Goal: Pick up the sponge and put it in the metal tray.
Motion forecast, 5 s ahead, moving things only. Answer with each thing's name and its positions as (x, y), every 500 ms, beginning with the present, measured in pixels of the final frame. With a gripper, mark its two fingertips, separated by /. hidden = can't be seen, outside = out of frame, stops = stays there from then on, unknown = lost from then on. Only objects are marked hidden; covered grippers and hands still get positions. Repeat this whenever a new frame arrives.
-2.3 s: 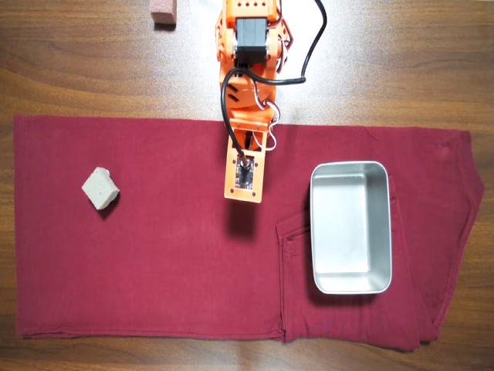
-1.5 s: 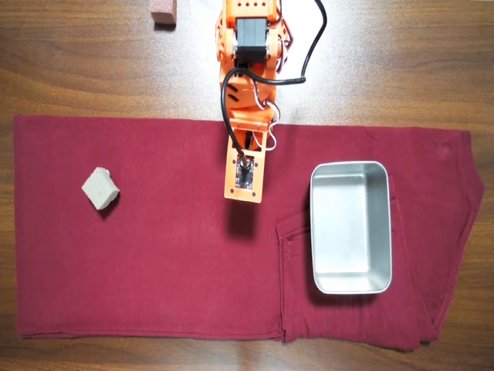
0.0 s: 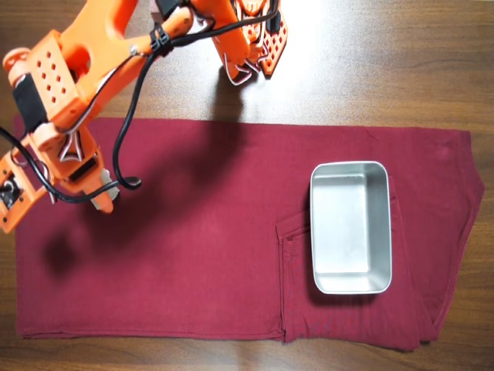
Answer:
gray sponge: (100, 189) hidden hidden hidden hidden (343, 211) stops
orange robot gripper: (109, 211)/(81, 177) (108, 208)/(89, 179) (111, 222)/(94, 202) (201, 228)/(176, 217) (343, 213)/(310, 218) (299, 234)/(277, 237) (264, 195)/(254, 195) (254, 175)/(246, 175) (248, 167)/(241, 166) stops

